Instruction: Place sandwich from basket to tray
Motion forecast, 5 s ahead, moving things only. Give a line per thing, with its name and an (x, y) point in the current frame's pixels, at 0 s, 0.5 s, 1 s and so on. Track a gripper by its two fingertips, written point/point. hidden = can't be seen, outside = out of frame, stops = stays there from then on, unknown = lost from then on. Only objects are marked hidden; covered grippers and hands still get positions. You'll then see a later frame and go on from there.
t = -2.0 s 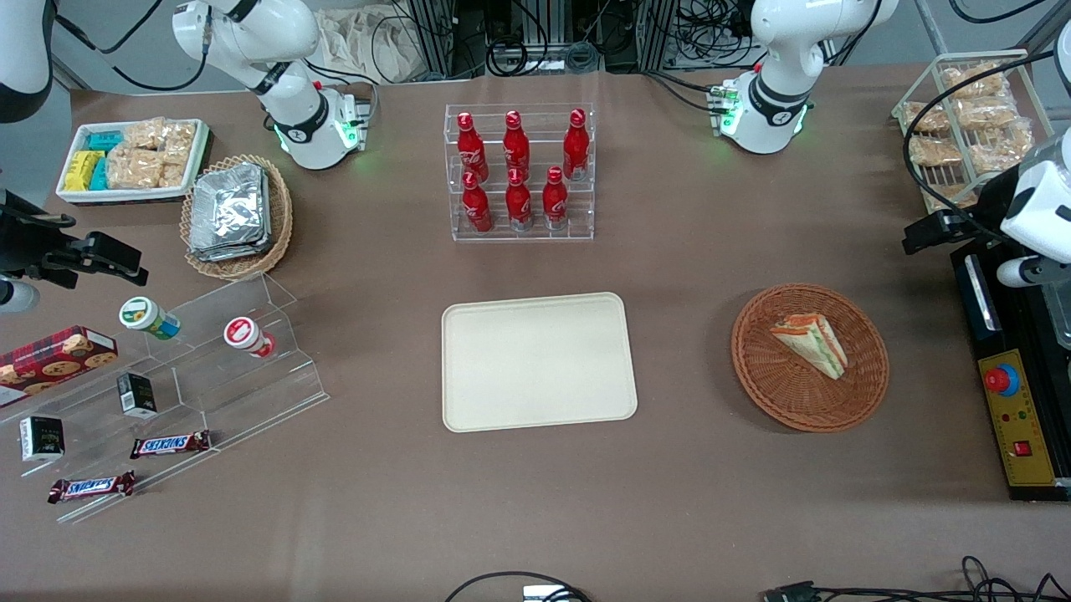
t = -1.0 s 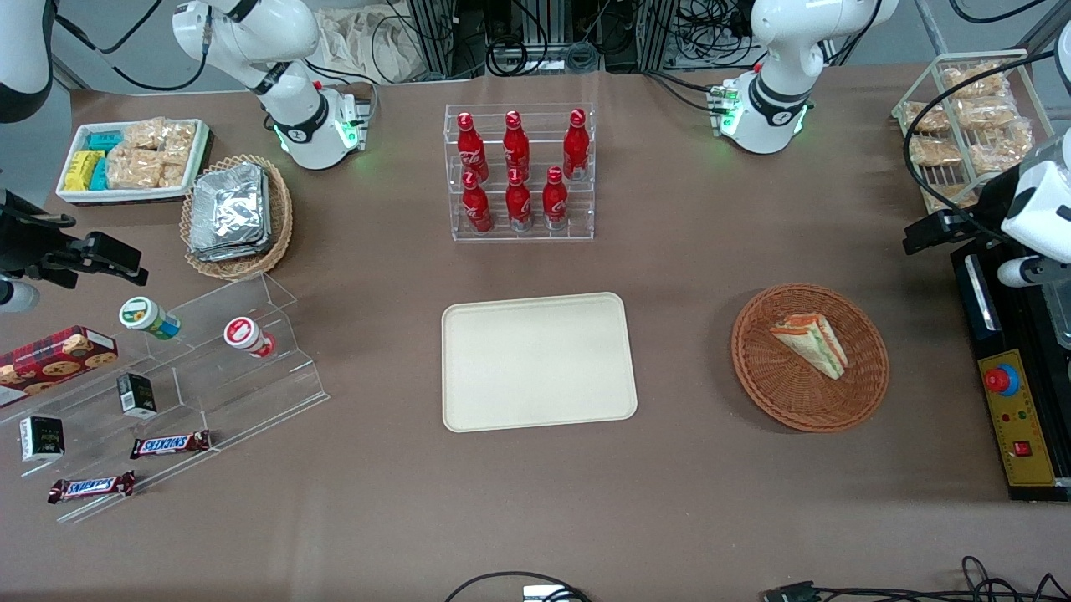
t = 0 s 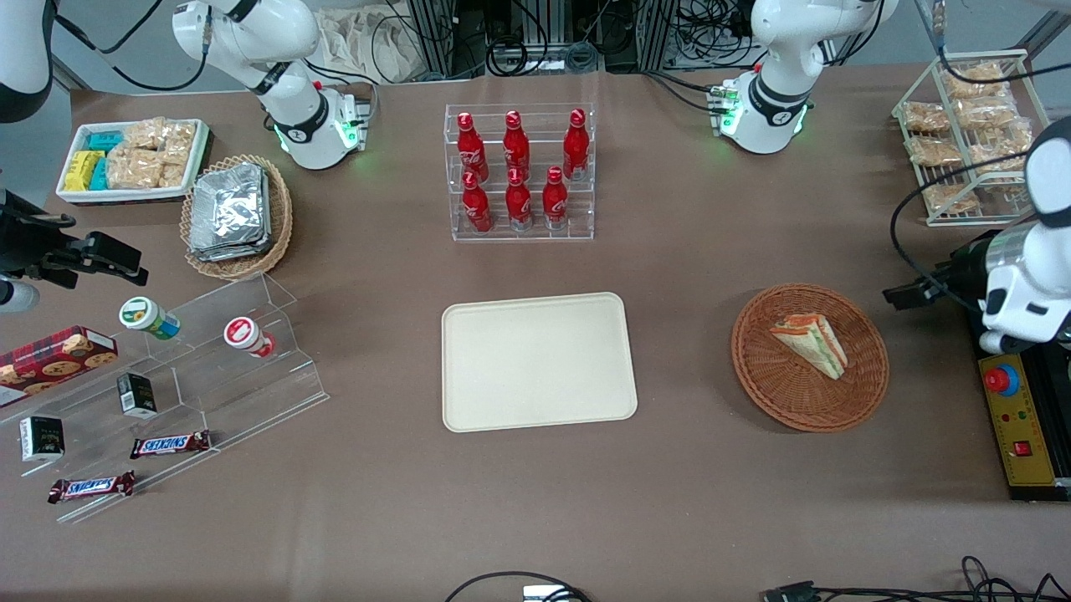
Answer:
triangular sandwich: (813, 343) (813, 343) (813, 343) (813, 343) (813, 343) (818, 343) (819, 343) (776, 343) (697, 349) (627, 350) (602, 350)
gripper: (889, 295)/(937, 269) (848, 326)/(883, 295) (822, 345)/(852, 312) (803, 354)/(831, 321) (796, 354)/(821, 323) (801, 345)/(810, 333) (814, 341)/(821, 334) (775, 339)/(785, 334) (689, 345)/(698, 343) (617, 341)/(625, 340) (595, 340)/(604, 339)

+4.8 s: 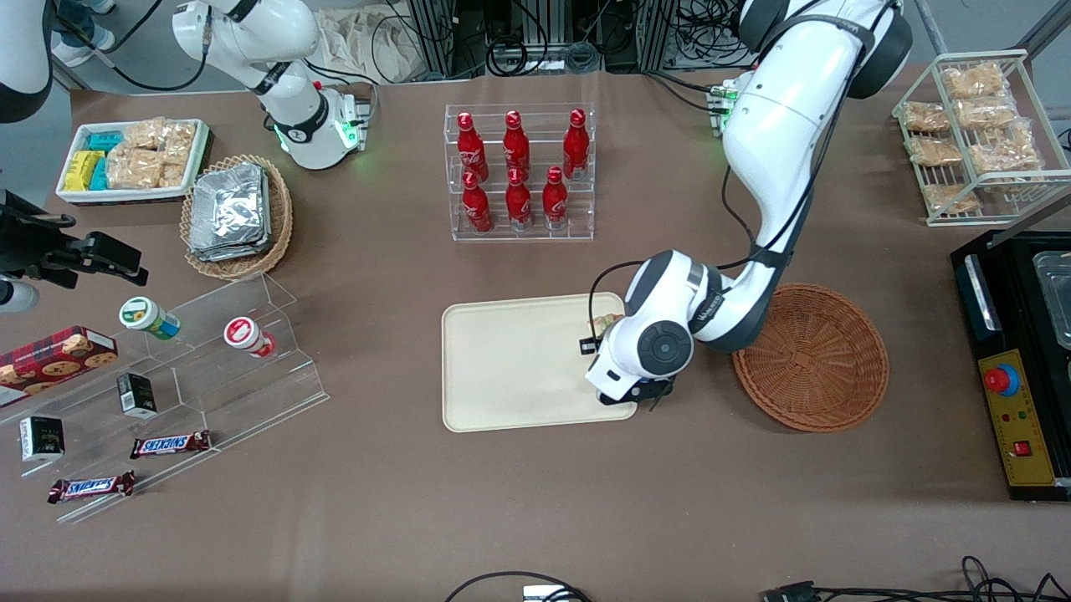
gripper: (602, 342)/(610, 340) (587, 342)/(609, 338) (592, 366)/(637, 357) (734, 346)/(786, 333) (894, 287)/(955, 271) (941, 245)/(1007, 228) (930, 239)/(995, 222) (926, 234)/(991, 218) (921, 236)/(985, 219) (923, 248)/(987, 233) (922, 246)/(986, 230)

